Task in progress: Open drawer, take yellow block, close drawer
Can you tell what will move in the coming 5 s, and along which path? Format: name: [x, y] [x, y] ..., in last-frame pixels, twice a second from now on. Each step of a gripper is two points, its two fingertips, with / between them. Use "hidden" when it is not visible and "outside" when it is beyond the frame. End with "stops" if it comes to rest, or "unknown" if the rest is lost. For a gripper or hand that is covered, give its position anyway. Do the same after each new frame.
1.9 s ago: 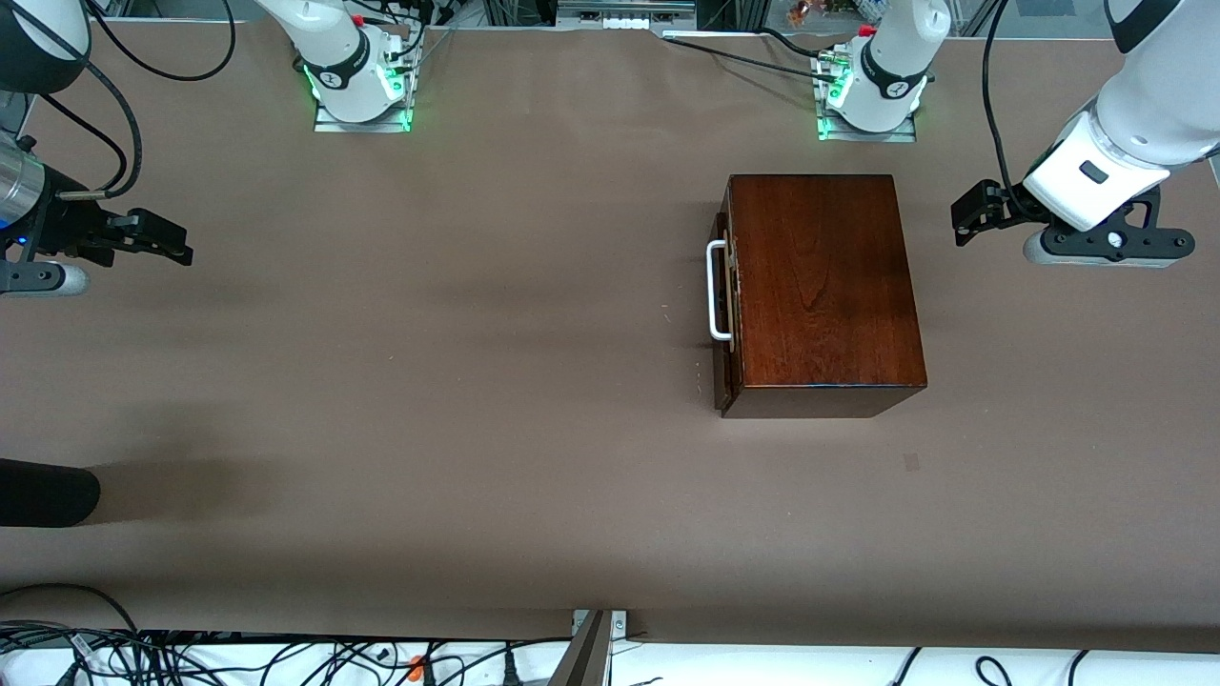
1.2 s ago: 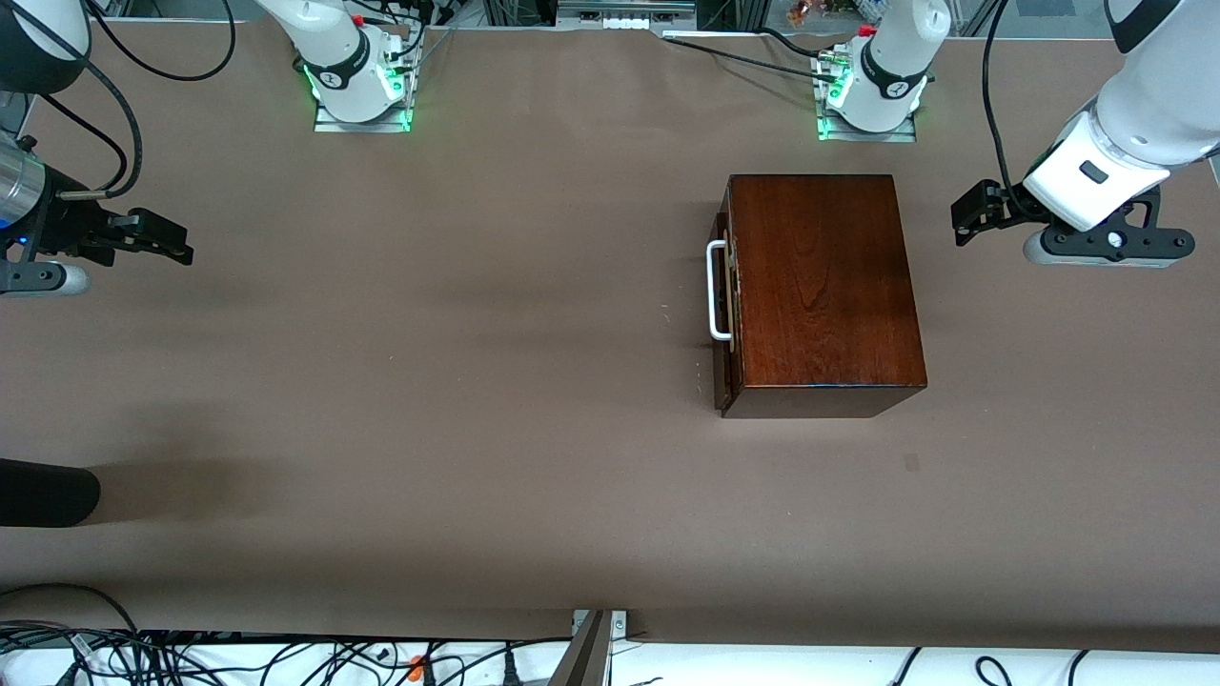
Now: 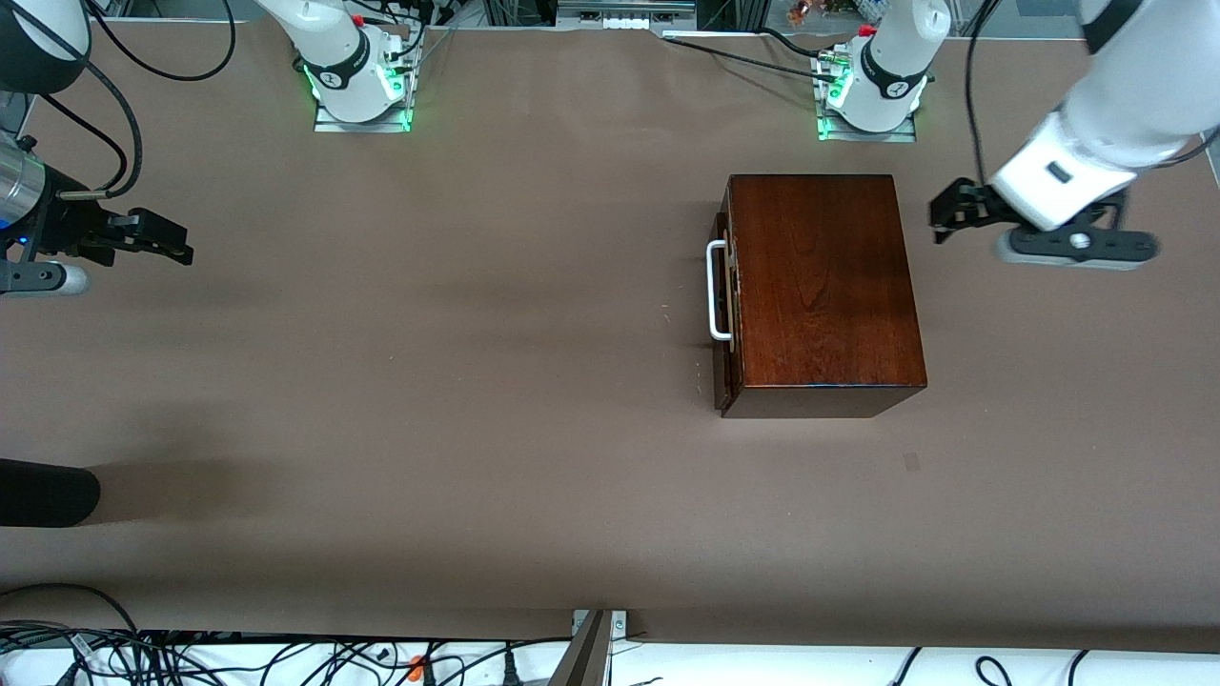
wooden drawer with white handle: [804, 292] [804, 292] [804, 292] [804, 292] [804, 292] [804, 292] [800, 292] [787, 292] [771, 292] [754, 292] [746, 292]
robot's left gripper: [940, 236]/[1017, 241] [795, 261]/[863, 273] [696, 278]/[756, 294] [668, 267]/[725, 278] [668, 276]/[722, 285] [663, 282]/[716, 290] [662, 279]/[713, 286] [649, 281]/[701, 288] [627, 285]/[679, 290] [609, 286]/[661, 291] [598, 287]/[651, 292]

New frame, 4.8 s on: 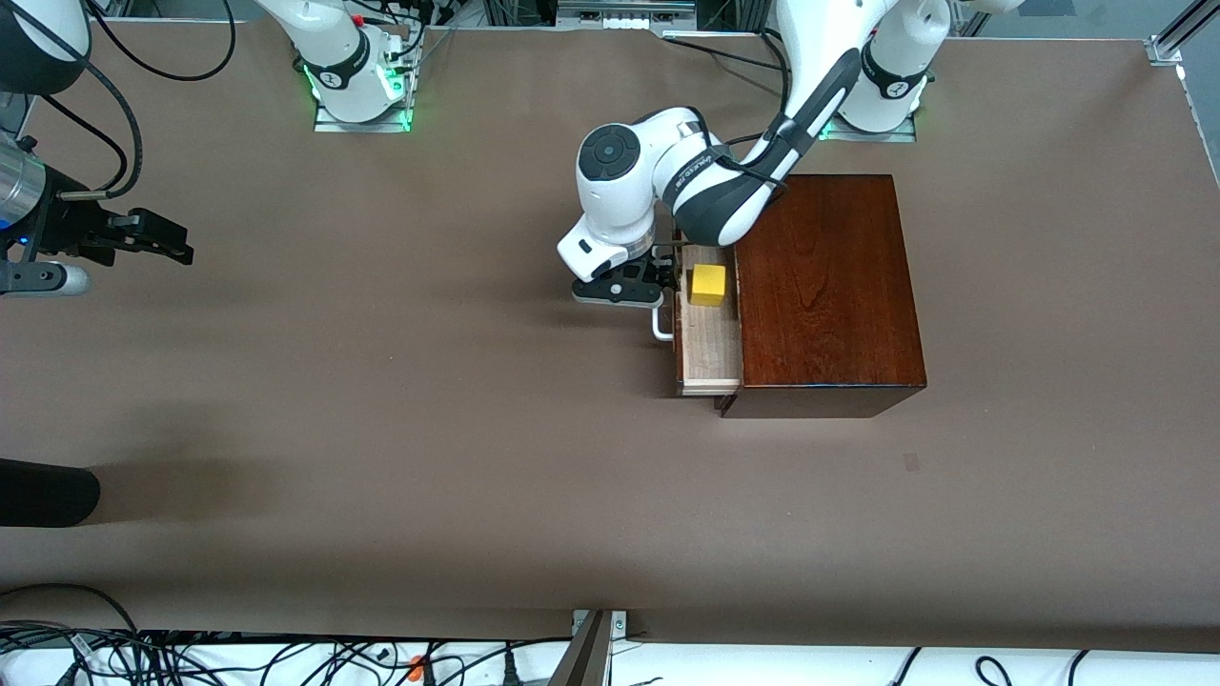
robot's left gripper: [604, 287]/[656, 291] [594, 288]/[646, 293] [590, 288]/[642, 292] [601, 275]/[656, 277] [659, 251]/[724, 258] [827, 253]/[902, 271] [949, 248]/[1026, 266] [978, 218]/[1057, 230] [980, 219]/[1059, 231] [989, 217]/[1068, 228] [990, 216]/[1069, 227]
robot's right gripper: [115, 259]/[187, 258] [115, 259]/[187, 258] [115, 259]/[187, 258] [115, 259]/[187, 258] [117, 258]/[189, 260] [230, 236]/[292, 262] [431, 213]/[468, 261] [597, 218]/[606, 276] [674, 248]/[668, 304] [693, 256]/[687, 309] [694, 256]/[689, 306]

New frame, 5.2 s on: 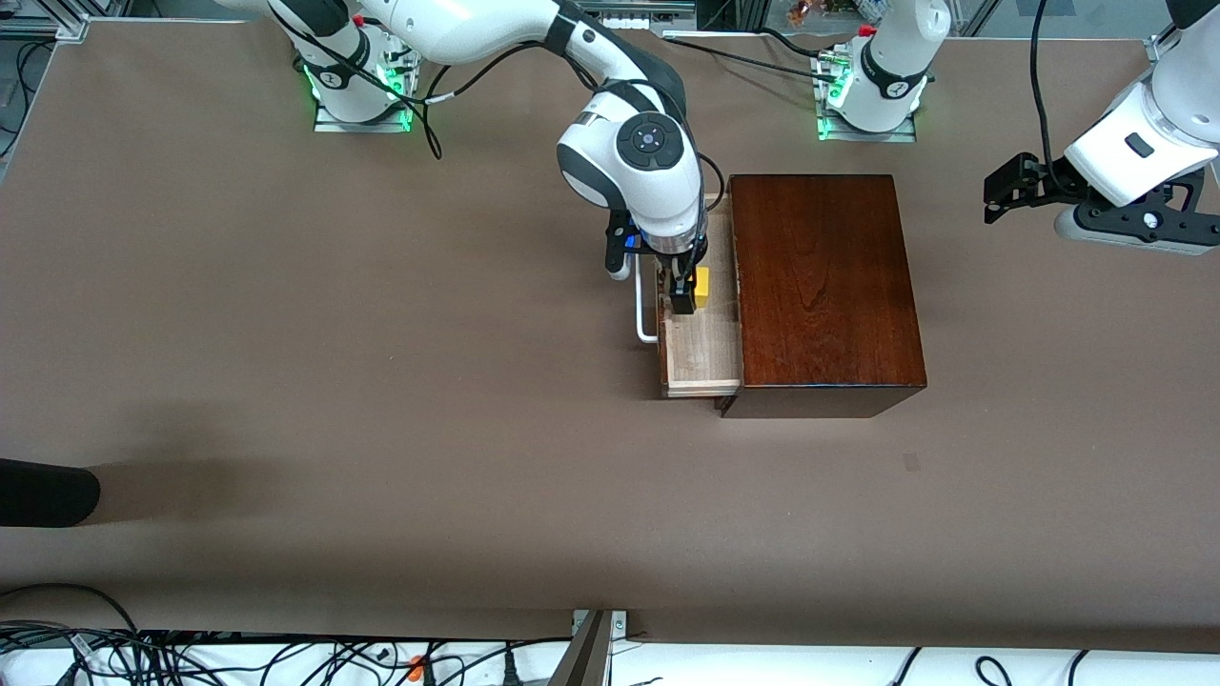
yellow block: [692, 286] [691, 283] [690, 281] [603, 283] [478, 290] [416, 322] [354, 353] [319, 376] [332, 384] [345, 392] [351, 394]
robot's left gripper: [990, 216]/[1069, 227] [996, 217]/[1075, 227] [998, 217]/[1076, 227] [998, 217]/[1077, 227] [977, 204]/[1054, 216] [844, 200]/[906, 231] [722, 214]/[763, 264] [641, 242]/[653, 300] [618, 247]/[616, 302] [618, 256]/[612, 307] [639, 257]/[632, 307]
robot's right gripper: [692, 256]/[689, 306] [688, 263]/[686, 308] [685, 274]/[683, 304] [644, 255]/[640, 291] [441, 279]/[459, 314] [278, 311]/[309, 331] [282, 366]/[313, 373] [300, 375]/[330, 378] [309, 379]/[338, 381] [335, 398]/[363, 399] [337, 394]/[365, 396]

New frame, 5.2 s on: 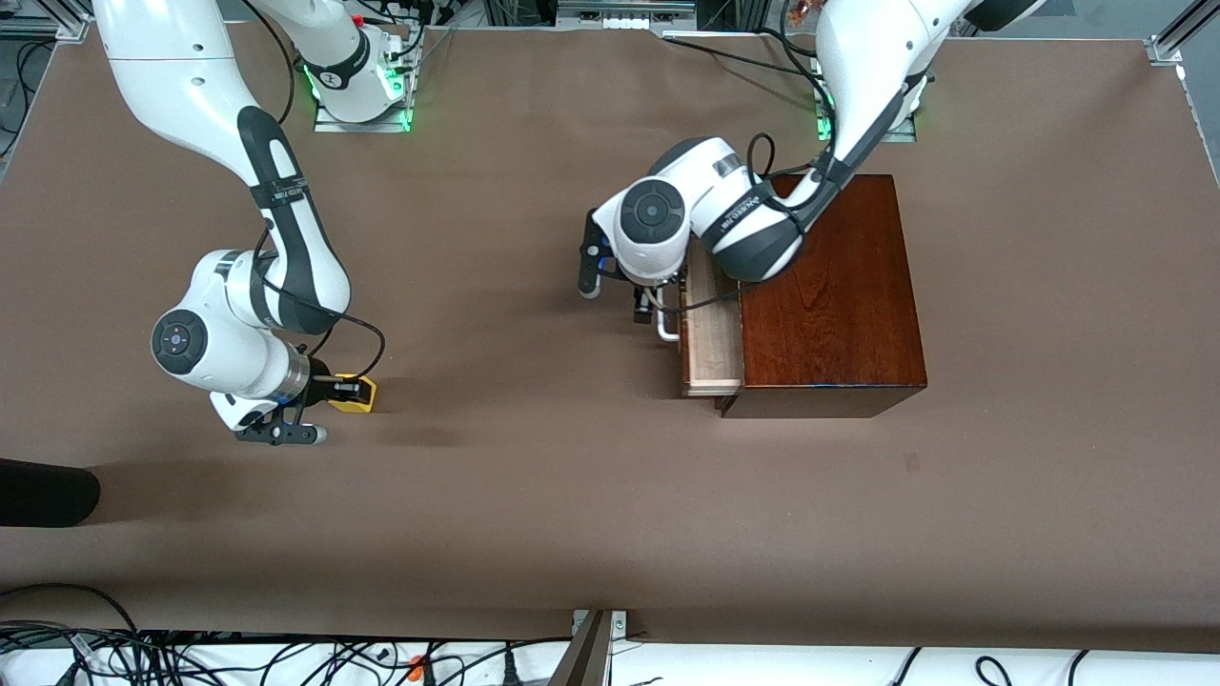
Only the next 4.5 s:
wooden drawer with white handle: [755, 292] [791, 292] stops
yellow block: [353, 394] [385, 394] [404, 395] stops
robot's left gripper: [653, 258]/[647, 309] [691, 271]/[690, 324] [701, 269]/[701, 322] [692, 250]/[695, 307] [775, 228]/[798, 290] [876, 216]/[924, 272] [966, 236]/[1043, 259] [987, 233]/[1065, 238] stops
robot's right gripper: [336, 397]/[364, 398] [373, 395]/[401, 399] [385, 394]/[412, 399] [360, 395]/[409, 403] [271, 350]/[325, 351] [180, 305]/[244, 305] [131, 274]/[201, 275] [120, 261]/[193, 265] [101, 258]/[176, 261] [89, 256]/[163, 259]

